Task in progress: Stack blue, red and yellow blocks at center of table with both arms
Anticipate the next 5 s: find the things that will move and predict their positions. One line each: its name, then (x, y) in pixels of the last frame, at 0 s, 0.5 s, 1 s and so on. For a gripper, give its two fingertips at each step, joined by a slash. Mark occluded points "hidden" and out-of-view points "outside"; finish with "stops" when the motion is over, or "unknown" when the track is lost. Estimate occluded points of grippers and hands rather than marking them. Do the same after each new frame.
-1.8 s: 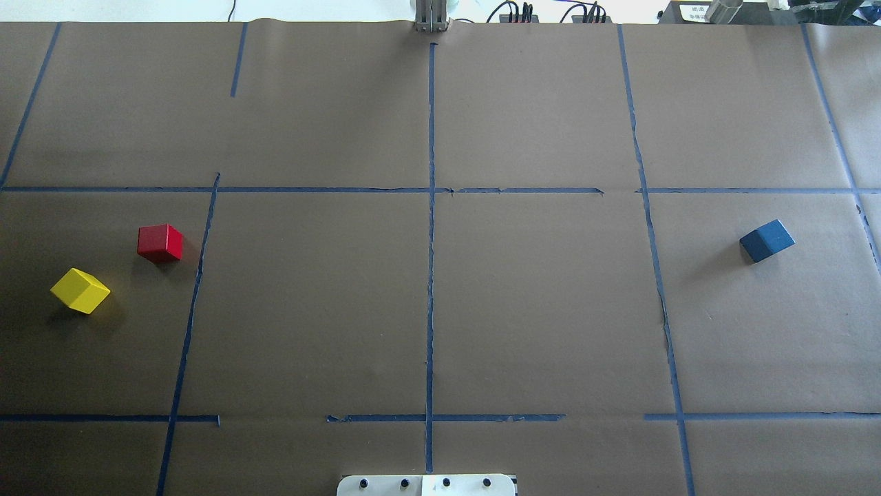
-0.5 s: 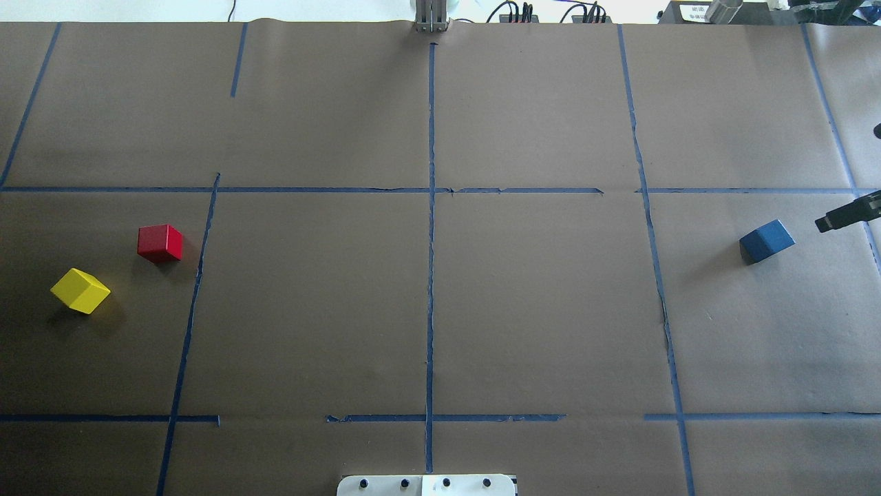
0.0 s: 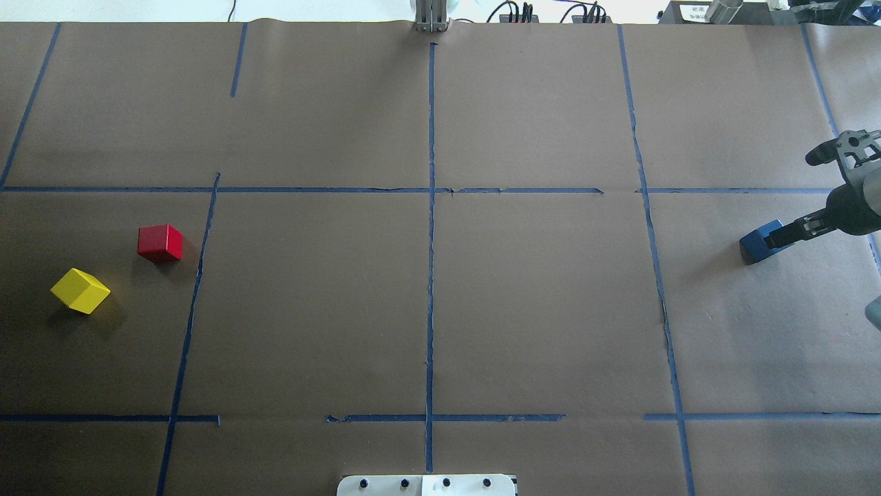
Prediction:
blue block: (767, 241) (767, 241) (767, 241) (764, 239) (730, 225) (621, 210) (477, 220) (458, 232) (440, 243) (428, 251) (429, 251)
robot's right gripper: (770, 242)/(814, 227) (756, 252)/(799, 236) (738, 243)/(778, 227) (741, 238)/(765, 229) (710, 219)/(735, 212) (597, 191)/(624, 187) (469, 206)/(498, 207) (395, 237)/(423, 240) (403, 242)/(432, 244) (411, 239)/(442, 240) (402, 219)/(452, 222)

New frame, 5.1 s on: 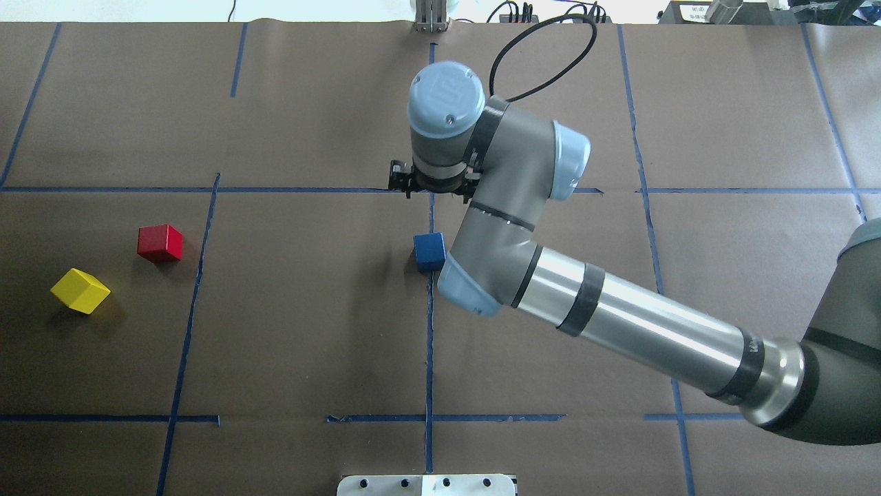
red block: (160, 244) (160, 244) (160, 244) (160, 244) (160, 244) (160, 244) (160, 244) (160, 244) (163, 243) (180, 234) (301, 209)
robot's left gripper: outside outside outside outside outside (69, 230)/(121, 229) (116, 243)/(167, 239) (134, 252)/(184, 248) (157, 254)/(187, 252) (195, 231)/(224, 229) (294, 219)/(325, 217)
robot's right gripper: (406, 202)/(457, 206) (504, 135)/(556, 137) (676, 112)/(727, 104) (867, 157)/outside outside outside outside outside outside outside outside

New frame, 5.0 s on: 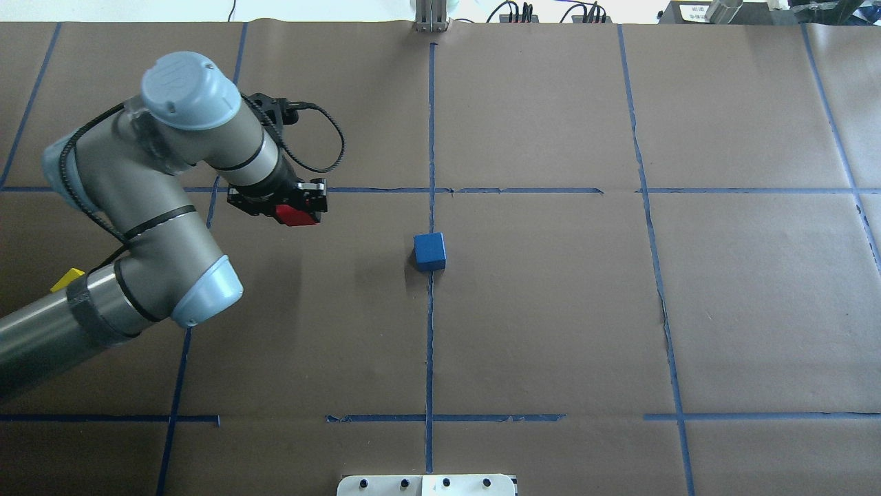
red block: (297, 209) (358, 210) (431, 240) stops
robot's left gripper: (288, 219)/(318, 217) (387, 230)/(419, 227) (415, 251)/(446, 248) (415, 255)/(445, 252) (409, 256)/(447, 253) (393, 242)/(447, 237) (284, 220)/(339, 226) (129, 232)/(175, 251) (57, 273)/(95, 296) stops

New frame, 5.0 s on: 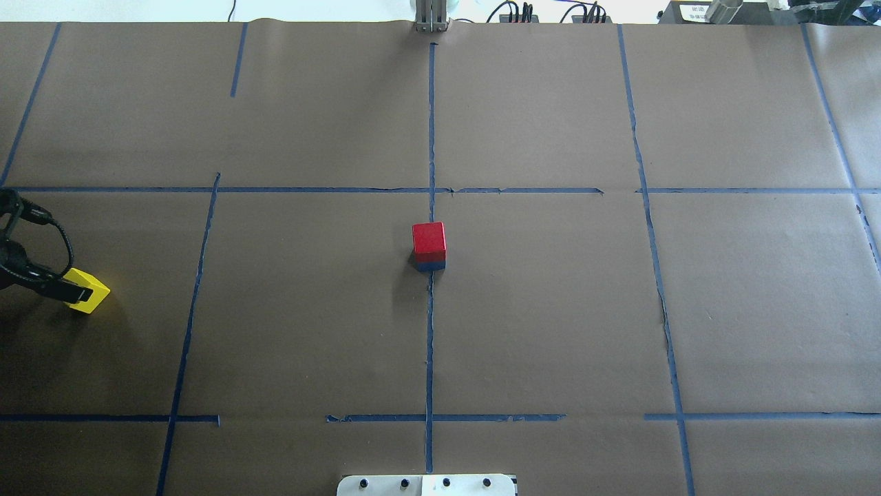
yellow block: (80, 291) (80, 291) (81, 288) (141, 254) (227, 235) (358, 224) (412, 217) (425, 222) (431, 227) stops
robot's left gripper: (54, 274)/(91, 294) (59, 273)/(96, 293) (78, 279)/(101, 289) (105, 259)/(131, 268) (227, 231)/(260, 235) (364, 222)/(398, 222) (399, 218)/(433, 215) (409, 225)/(442, 221) stops

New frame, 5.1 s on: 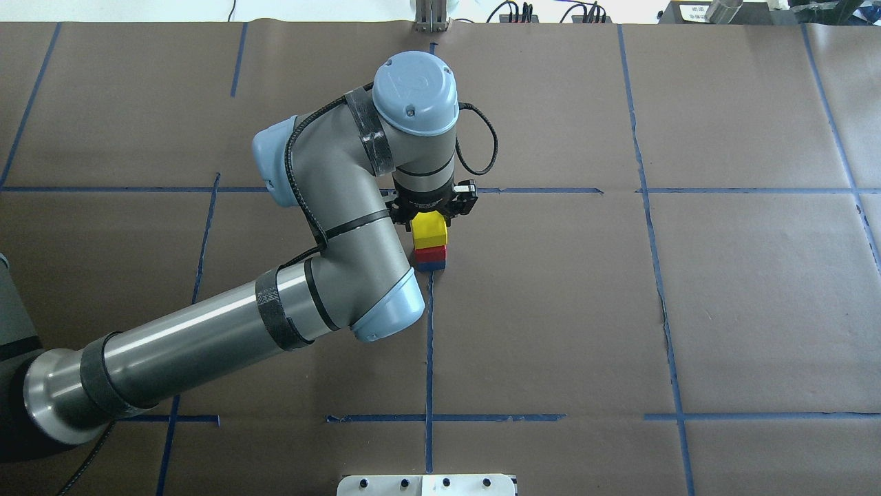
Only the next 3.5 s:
robot's left gripper: (405, 227)/(444, 222) (398, 220)/(454, 213) (320, 202)/(379, 205) (118, 150)/(172, 166) outside outside outside outside

